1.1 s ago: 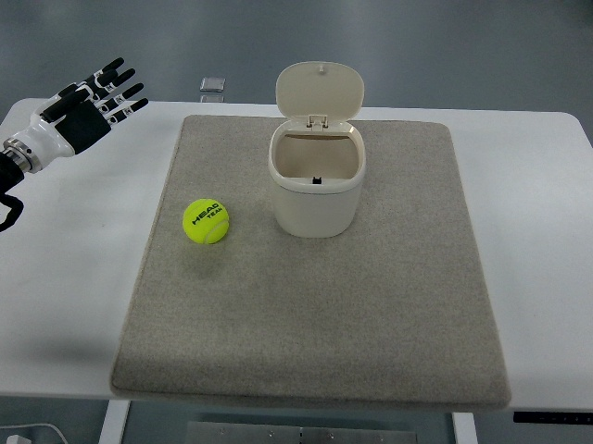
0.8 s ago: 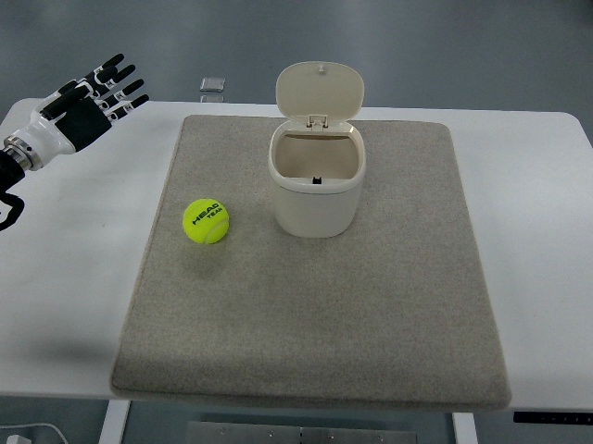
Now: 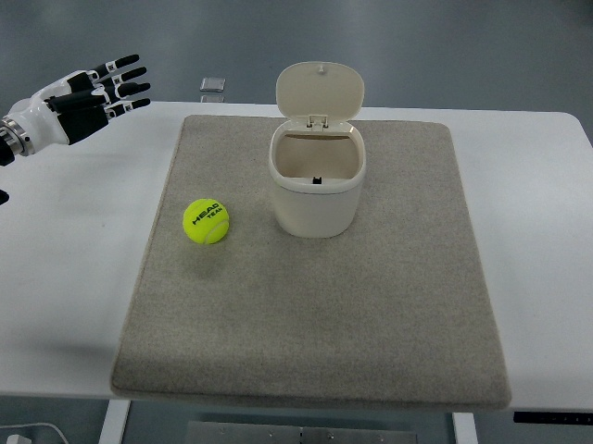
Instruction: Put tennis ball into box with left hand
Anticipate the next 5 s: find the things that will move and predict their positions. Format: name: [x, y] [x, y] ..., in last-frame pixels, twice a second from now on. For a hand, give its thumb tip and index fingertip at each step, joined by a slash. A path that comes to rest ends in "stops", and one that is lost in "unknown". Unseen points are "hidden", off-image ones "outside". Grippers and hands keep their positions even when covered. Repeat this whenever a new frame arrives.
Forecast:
yellow tennis ball: [206, 221] [206, 221] [206, 221] [206, 221] [206, 221] [206, 221] [206, 221] [206, 221] [207, 219] [230, 156] [275, 137]
left robot hand: [148, 86]/[138, 57] [143, 149]/[162, 84] [139, 210]/[176, 139] [157, 224]/[198, 157] [175, 237]/[221, 173] [186, 246]/[233, 188] [194, 253]/[242, 201] [195, 244]/[234, 206] [197, 242]/[230, 207] [216, 181]/[259, 144] [255, 158]/[307, 127]

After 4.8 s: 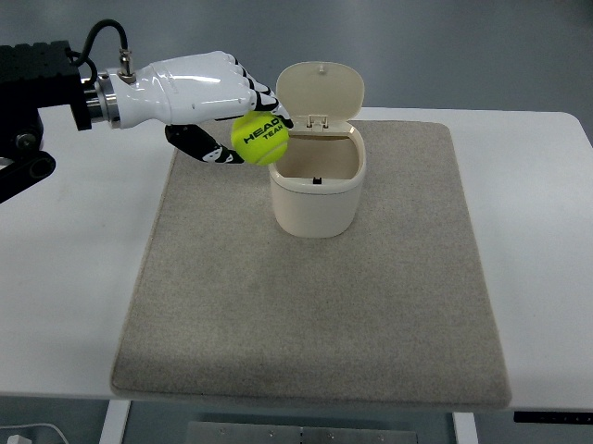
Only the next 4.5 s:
yellow tennis ball: [259, 137] [291, 138] [307, 146] [324, 165] [328, 176] stops
left robot hand: [243, 161]/[292, 127] [270, 157]/[323, 129] [286, 164]/[339, 138] [275, 168]/[343, 118] [231, 137]/[281, 45] [165, 84]/[179, 2] [127, 65]/[133, 26] [131, 76]/[140, 59] [112, 51]/[129, 38] [103, 48]/[120, 35]

